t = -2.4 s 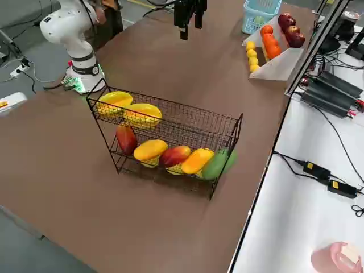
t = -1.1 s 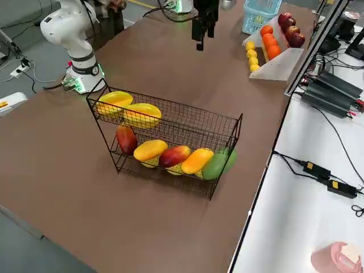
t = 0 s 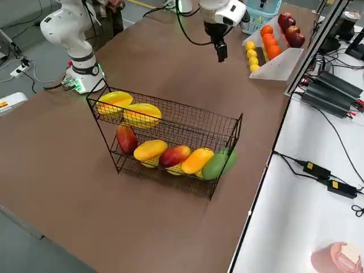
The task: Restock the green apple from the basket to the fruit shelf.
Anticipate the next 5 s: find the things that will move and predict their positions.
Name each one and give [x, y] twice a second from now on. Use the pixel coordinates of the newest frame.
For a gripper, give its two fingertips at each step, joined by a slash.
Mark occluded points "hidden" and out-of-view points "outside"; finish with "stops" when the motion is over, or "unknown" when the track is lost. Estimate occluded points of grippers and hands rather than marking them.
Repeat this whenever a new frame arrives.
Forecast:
robot's left gripper: [262, 5]/[264, 1] [260, 13]/[263, 8] [260, 17]/[262, 12] [260, 17]/[263, 12] [261, 17]/[263, 12] [261, 17]/[262, 13] [259, 20]/[260, 15] [258, 21]/[260, 18] [264, 8]/[265, 5] outside outside
robot's right gripper: [221, 61]/[214, 43] [227, 55]/[213, 40] [232, 45]/[215, 35] [239, 35]/[221, 27] [240, 30]/[222, 23] [241, 26]/[223, 19] [239, 27]/[221, 20] [238, 26]/[221, 19] stops

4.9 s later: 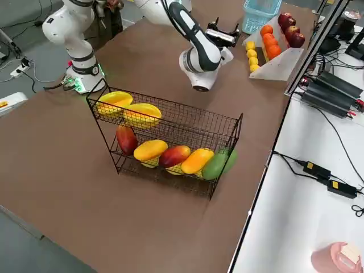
green apple: hidden hidden hidden [231, 11] [227, 14] [224, 16] [223, 17] [222, 18] hidden hidden hidden
robot's left gripper: outside outside [246, 2]/[239, 8] [231, 6]/[225, 10] [228, 8]/[222, 11] [229, 13]/[222, 16] [227, 15]/[220, 18] [231, 13]/[223, 17] [242, 1]/[234, 4] outside outside
robot's right gripper: [237, 25]/[219, 19] [230, 25]/[213, 19] [229, 25]/[213, 19] [231, 28]/[215, 21] [231, 30]/[216, 23] [230, 25]/[214, 18] [229, 24]/[216, 17] [229, 22]/[215, 15] [228, 30]/[214, 21] [233, 40]/[219, 29] [228, 54]/[216, 41]

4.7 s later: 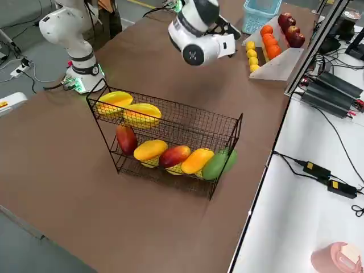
green apple: hidden hidden [202, 58] [186, 45] [181, 60] [180, 81] [178, 95] [178, 98] [177, 104] [175, 116] [176, 119]
robot's right gripper: [233, 47]/[219, 35] [225, 57]/[215, 42] [202, 69]/[200, 51] [184, 51]/[185, 37] [178, 71]/[175, 57] [179, 96]/[173, 80] [181, 108]/[174, 91] [181, 109]/[174, 92] [182, 111]/[175, 94] [184, 115]/[176, 96] [180, 109]/[174, 90]

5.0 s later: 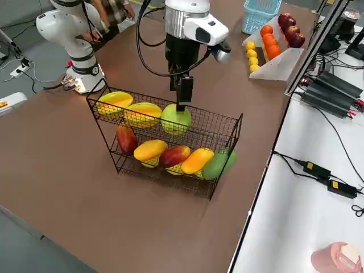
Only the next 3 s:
robot's right gripper: [180, 109]/[174, 90] [190, 84]/[192, 67] [202, 76]/[211, 62] [200, 50]/[211, 40] [180, 40]/[193, 28] [181, 55]/[193, 42] [181, 52]/[192, 41]

